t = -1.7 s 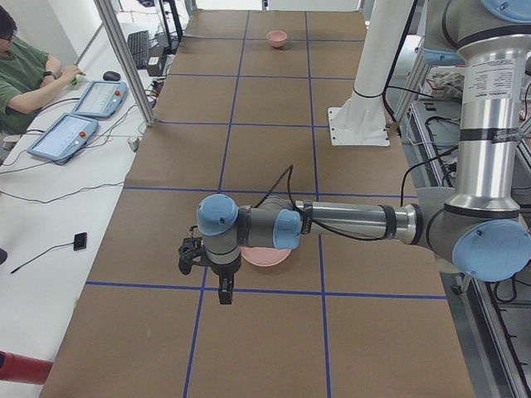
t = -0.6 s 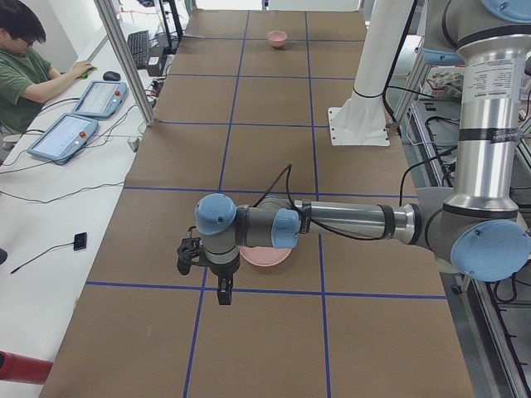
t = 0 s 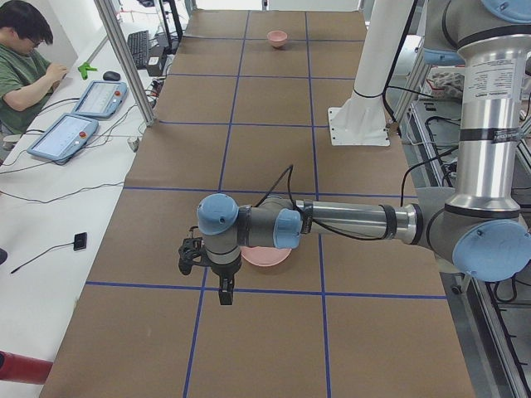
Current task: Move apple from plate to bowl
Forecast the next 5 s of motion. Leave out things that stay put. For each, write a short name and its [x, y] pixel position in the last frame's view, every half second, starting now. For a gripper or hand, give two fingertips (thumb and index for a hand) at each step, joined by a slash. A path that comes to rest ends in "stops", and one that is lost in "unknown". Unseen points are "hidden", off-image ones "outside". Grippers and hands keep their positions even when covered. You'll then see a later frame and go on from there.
human hand on the left: [63, 69]/[68, 70] [60, 74]/[65, 76] [56, 79]/[62, 81] [56, 79]/[62, 81] [56, 80]/[62, 81] [56, 79]/[62, 81] [56, 79]/[62, 80] [56, 79]/[62, 81] [56, 81]/[61, 82] stops
human hand on the right: [55, 85]/[52, 90] [56, 81]/[57, 84] [57, 76]/[61, 80] [57, 76]/[62, 79] [57, 76]/[62, 79] [57, 76]/[62, 79] [57, 75]/[62, 79] [57, 76]/[62, 79] [57, 76]/[61, 80] stops
robot's left gripper: [229, 300]/[232, 270] [229, 300]/[232, 270] [227, 296]/[230, 266] [215, 272]/[221, 243] [215, 248]/[221, 222] [229, 240]/[232, 216] [239, 239]/[241, 216] [240, 244]/[242, 222] [241, 243]/[243, 222] [245, 243]/[247, 222] [247, 245]/[249, 224]

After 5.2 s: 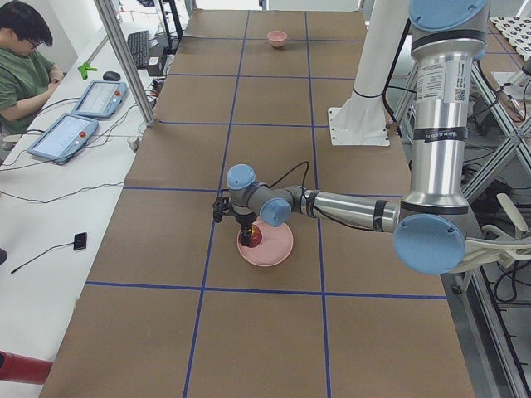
red and yellow apple: [251, 235] [251, 235] [251, 231] [247, 217] [239, 194] [238, 186] [238, 178] [237, 174] [238, 174] [238, 174] [237, 161]
small pink bowl: [277, 39] [277, 39] [277, 39] [277, 39] [277, 39] [277, 39] [277, 39] [275, 39] [270, 39] [266, 40] hidden
human hand on the left: [55, 85]/[60, 85] [56, 82]/[61, 82] [56, 81]/[61, 82] [56, 82]/[61, 82] [56, 82]/[61, 83] [56, 81]/[61, 82] [56, 79]/[61, 81] [51, 67]/[57, 67] [44, 46]/[50, 43] [36, 26]/[43, 20] [41, 30]/[48, 26]
human hand on the right: [54, 79]/[58, 82] [55, 77]/[60, 81] [56, 77]/[61, 80] [56, 77]/[61, 81] [56, 78]/[61, 81] [57, 77]/[61, 80] [57, 76]/[61, 79] [52, 69]/[55, 70] [42, 57]/[44, 54] [33, 45]/[33, 38] [37, 40]/[37, 32]
robot's left gripper: [248, 245]/[250, 224] [248, 246]/[250, 225] [248, 244]/[250, 225] [246, 232]/[248, 214] [236, 202]/[237, 186] [234, 186]/[235, 170] [234, 183]/[235, 167] [234, 183]/[235, 167] [235, 184]/[236, 167] [235, 184]/[237, 167] [233, 173]/[233, 157]
robot's right gripper: [262, 6]/[264, 1] [262, 6]/[264, 1] [262, 6]/[263, 1] [262, 6]/[263, 1] [273, 11]/[272, 5] [277, 17]/[275, 12] [276, 27]/[273, 22] [278, 32]/[275, 28] [279, 37]/[277, 35] [270, 38]/[270, 38] [246, 36]/[246, 36]

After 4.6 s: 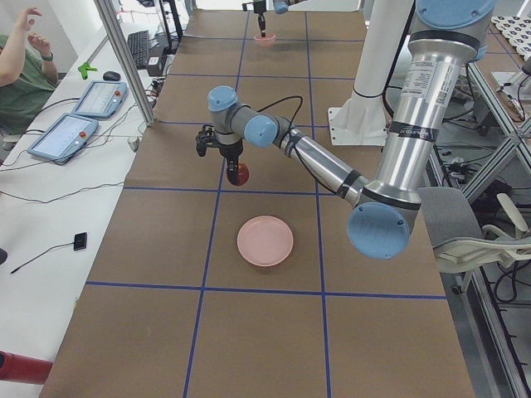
red and yellow apple: [238, 174] [236, 157] [235, 140] [236, 128] [240, 123] [244, 117] [248, 113] [245, 112] stops
small pink bowl: [265, 40] hidden hidden hidden hidden hidden [245, 119] stops
human hand on the left: [34, 21]/[41, 14] [43, 33]/[49, 30] [52, 45]/[57, 46] [54, 53]/[59, 54] [48, 58]/[47, 53] [42, 64]/[35, 52] [37, 69]/[25, 51] [37, 69]/[27, 54] [37, 70]/[29, 56] [38, 70]/[33, 58] [40, 70]/[37, 59]
human hand on the right: [31, 42]/[30, 34] [38, 39]/[39, 32] [46, 36]/[48, 30] [47, 36]/[49, 30] [40, 43]/[40, 36] [34, 49]/[32, 43] [29, 54]/[25, 48] [32, 51]/[30, 43] [36, 48]/[35, 39] [41, 38]/[40, 29] [43, 32]/[41, 22]
robot's left gripper: [235, 183]/[236, 167] [231, 168]/[231, 152] [230, 147]/[228, 132] [235, 138]/[232, 124] [237, 138]/[233, 123] [237, 137]/[235, 123] [249, 120]/[245, 107] [242, 112]/[238, 99] [242, 116]/[239, 103] [244, 118]/[240, 106] [244, 121]/[241, 109]
robot's right gripper: [265, 37]/[265, 37] [241, 38]/[241, 38] [233, 64]/[233, 64] [238, 94]/[238, 93] [246, 109]/[246, 108] [246, 112]/[248, 108] [238, 92]/[243, 86] [239, 70]/[240, 64] stops

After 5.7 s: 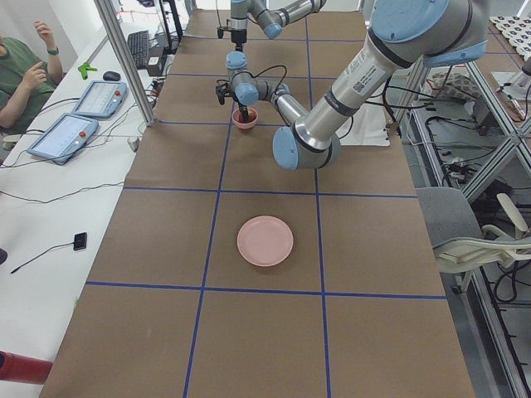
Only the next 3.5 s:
human hand on the left: [43, 72]/[42, 62] [41, 71]/[37, 58] [40, 70]/[33, 56] [39, 70]/[30, 56] stops
human hand on the right: [39, 32]/[36, 22] [32, 54]/[32, 47] [30, 57]/[29, 50] [29, 56]/[26, 50] stops
robot's left gripper: [245, 121]/[241, 107] [239, 123]/[236, 108] [225, 140]/[226, 123] [213, 187]/[216, 167] [203, 243]/[212, 220] [204, 281]/[216, 255] [208, 289]/[216, 260] [209, 290]/[217, 261]
robot's right gripper: [240, 70]/[240, 64] [237, 66]/[237, 60] [232, 43]/[232, 38] [235, 33]/[235, 27] [240, 20]/[241, 13] [246, 3]/outside [249, 3]/outside [253, 4]/outside

